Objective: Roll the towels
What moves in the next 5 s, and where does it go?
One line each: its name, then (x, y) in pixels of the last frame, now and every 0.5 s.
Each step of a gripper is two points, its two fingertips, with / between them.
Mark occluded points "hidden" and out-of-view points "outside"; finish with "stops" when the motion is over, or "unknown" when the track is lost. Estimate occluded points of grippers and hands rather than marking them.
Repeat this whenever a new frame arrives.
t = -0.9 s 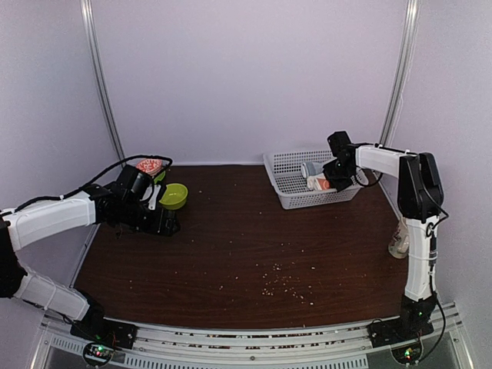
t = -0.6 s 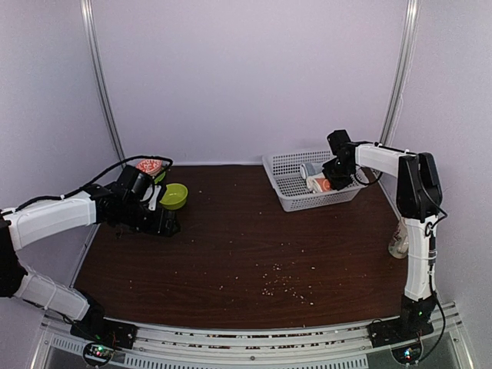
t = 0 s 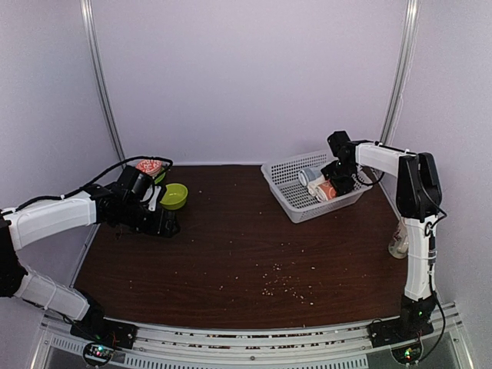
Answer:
rolled orange patterned towel: (335, 188) (337, 190) (340, 193) (341, 193) stops
robot's right gripper: (329, 179)/(340, 195) (330, 181)/(343, 195) (334, 180)/(349, 194) (338, 179)/(354, 193) (349, 183)/(358, 192) (349, 187)/(355, 192) (346, 179)/(360, 191) (340, 170)/(346, 174) (334, 192)/(339, 194) (332, 165)/(337, 168) (328, 180)/(332, 183)

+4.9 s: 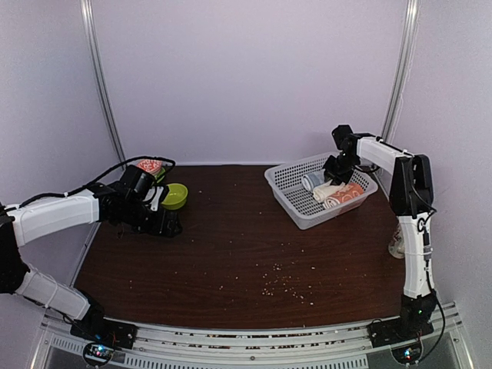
robot's left gripper: (157, 229)/(181, 230) (157, 228)/(181, 230) (157, 229)/(181, 230) (157, 229)/(181, 230) (157, 228)/(181, 230) (151, 218)/(176, 220) (146, 217)/(170, 215) (146, 223)/(170, 221) (138, 214)/(164, 212) (117, 188)/(144, 182) (113, 190)/(141, 188)
robot's right gripper: (327, 180)/(332, 183) (332, 174)/(338, 179) (344, 169)/(351, 173) (354, 186)/(359, 189) (351, 185)/(359, 190) (338, 167)/(349, 171) (322, 245)/(331, 246) (296, 222)/(305, 224) (301, 202)/(329, 203) (370, 172)/(400, 184) (371, 190)/(399, 200)

